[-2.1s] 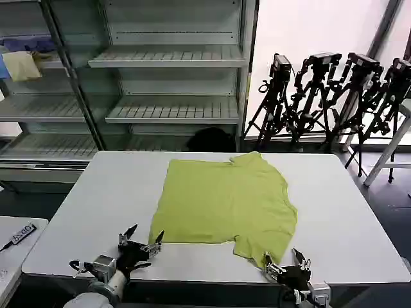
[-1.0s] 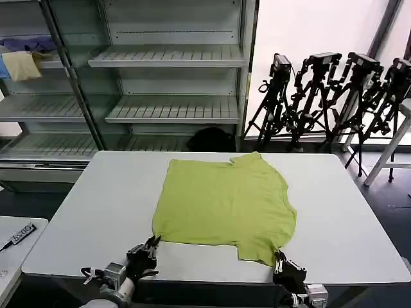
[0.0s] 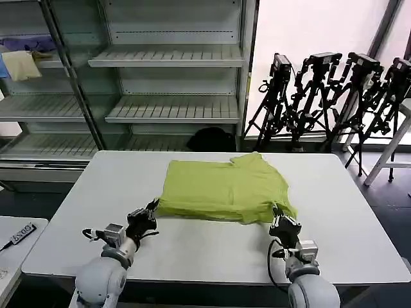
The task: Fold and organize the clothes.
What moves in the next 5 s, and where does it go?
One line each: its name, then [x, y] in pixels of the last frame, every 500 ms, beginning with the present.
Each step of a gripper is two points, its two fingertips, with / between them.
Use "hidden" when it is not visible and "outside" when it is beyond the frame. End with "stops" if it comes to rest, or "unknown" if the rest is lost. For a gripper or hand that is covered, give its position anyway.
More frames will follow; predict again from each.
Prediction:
lime green T-shirt: [228, 190] [227, 189] [227, 188] [227, 188] [227, 188] [227, 188] [227, 188] [227, 188] [223, 194] [215, 205] [204, 219]
robot's left gripper: [158, 200]/[158, 200] [158, 197]/[158, 197] [152, 195]/[171, 200] [150, 190]/[171, 195] [153, 192]/[174, 198] [154, 200]/[174, 205] [162, 207]/[163, 207] [163, 210]/[163, 210] [160, 211]/[160, 211] [147, 227]/[147, 227] [126, 242]/[126, 242]
robot's right gripper: [272, 201]/[272, 201] [267, 193]/[267, 193] [256, 192]/[278, 189] [261, 188]/[283, 185] [272, 194]/[294, 191] [282, 203]/[297, 202] [291, 208]/[291, 208] [288, 208]/[288, 208] [285, 211]/[285, 211] [276, 227]/[276, 227] [276, 239]/[276, 239]

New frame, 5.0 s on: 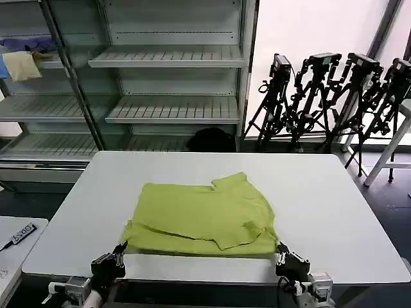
lime green T-shirt: [204, 219] [200, 223] [200, 223] [200, 223] [200, 223] [200, 223] [200, 223] [200, 222] [198, 221] [196, 219] [195, 226]
robot's left gripper: [126, 242]/[126, 242] [110, 249]/[135, 251] [103, 226]/[129, 228] [123, 188]/[145, 192] [137, 179]/[156, 183] [140, 183]/[158, 187] [139, 185]/[154, 188] [147, 188]/[148, 188] [148, 186]/[149, 186] [145, 183]/[145, 183] [142, 193]/[142, 193]
robot's right gripper: [276, 239]/[276, 239] [261, 248]/[286, 244] [261, 224]/[286, 221] [242, 185]/[263, 182] [236, 172]/[255, 169] [236, 174]/[254, 171] [238, 175]/[247, 174] [242, 178]/[242, 178] [242, 175]/[242, 175] [241, 171]/[241, 171] [246, 190]/[246, 190]

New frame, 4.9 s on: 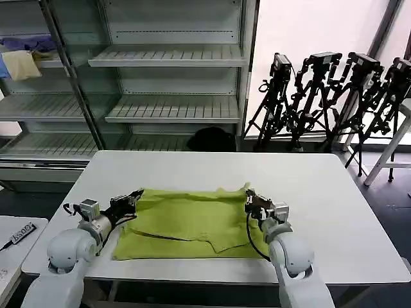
lime green T-shirt: [195, 224] [195, 230] [196, 232] [197, 234] [198, 235] [198, 235] [198, 235] [196, 234] [192, 233] [145, 226] [134, 223]
robot's left gripper: [143, 190]/[143, 190] [138, 204]/[138, 204] [139, 215]/[140, 215] [128, 216]/[148, 222] [125, 208]/[146, 213] [117, 216]/[140, 218] [118, 228]/[136, 227] [132, 232]/[132, 232] [128, 228]/[128, 228] [81, 203]/[81, 203] [81, 188]/[81, 188]
robot's right gripper: [244, 186]/[244, 186] [248, 204]/[248, 204] [252, 214]/[252, 214] [243, 221]/[266, 215] [253, 224]/[275, 217] [258, 204]/[282, 199] [262, 189]/[287, 185] [266, 184]/[291, 181] [270, 183]/[294, 180] [275, 185]/[299, 183] [277, 190]/[302, 188]

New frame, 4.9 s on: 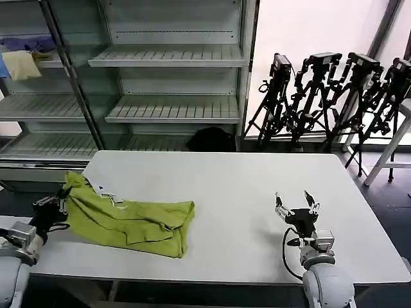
lime green T-shirt: [128, 223] [154, 226] stops
robot's left gripper: [69, 187]/[69, 187] [139, 196]/[139, 196] [174, 211]/[174, 211] [173, 210]/[194, 221] [182, 218]/[203, 227] [185, 208]/[207, 215] [126, 201]/[148, 204] [111, 212]/[133, 214] [116, 217]/[137, 218] [129, 221]/[130, 221] [136, 221]/[136, 221]

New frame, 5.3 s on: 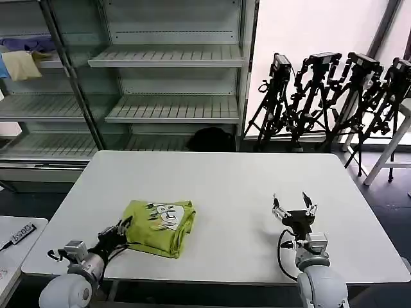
lime green T-shirt: [154, 227] [106, 209] [88, 201] [118, 210] [155, 217] [160, 219] [164, 220] [164, 220] [164, 220] [167, 220] [182, 219]
robot's left gripper: [132, 217]/[132, 217] [87, 196]/[87, 196] [74, 169]/[74, 169] [150, 204]/[150, 204] [182, 210]/[183, 210] [191, 212]/[209, 227] [174, 195]/[195, 209] [128, 185]/[153, 194] [110, 190]/[135, 196] [103, 191]/[129, 196] [98, 193]/[124, 197]
robot's right gripper: [275, 191]/[299, 189] [277, 192]/[302, 190] [280, 195]/[305, 193] [284, 198]/[308, 196] [273, 198]/[296, 195] [246, 208]/[268, 205] [221, 211]/[242, 208] [197, 214]/[217, 214] [193, 217]/[193, 217] [196, 216]/[196, 216] [209, 214]/[209, 214]

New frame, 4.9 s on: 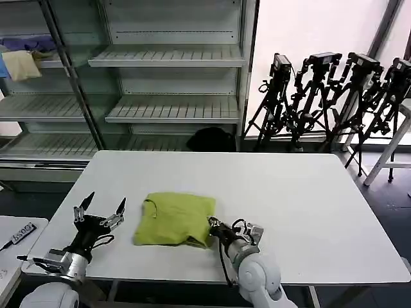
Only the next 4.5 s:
lime green T-shirt: [176, 219] [204, 218] [232, 214] [234, 214] [235, 214] [236, 215] stops
robot's left gripper: [98, 193]/[124, 197] [99, 195]/[125, 198] [100, 199]/[125, 201] [100, 200]/[126, 203] [100, 201]/[126, 204] [100, 203]/[126, 205] [98, 204]/[124, 206] [100, 205]/[125, 207] [106, 200]/[131, 202] [116, 194]/[139, 197]
robot's right gripper: [205, 214]/[205, 214] [232, 214]/[232, 214] [262, 209]/[262, 209] [260, 205]/[279, 208] [255, 213]/[276, 210] [257, 228]/[278, 221] [278, 218]/[301, 212] [312, 203]/[338, 199] [310, 199]/[335, 196] [306, 197]/[331, 193]

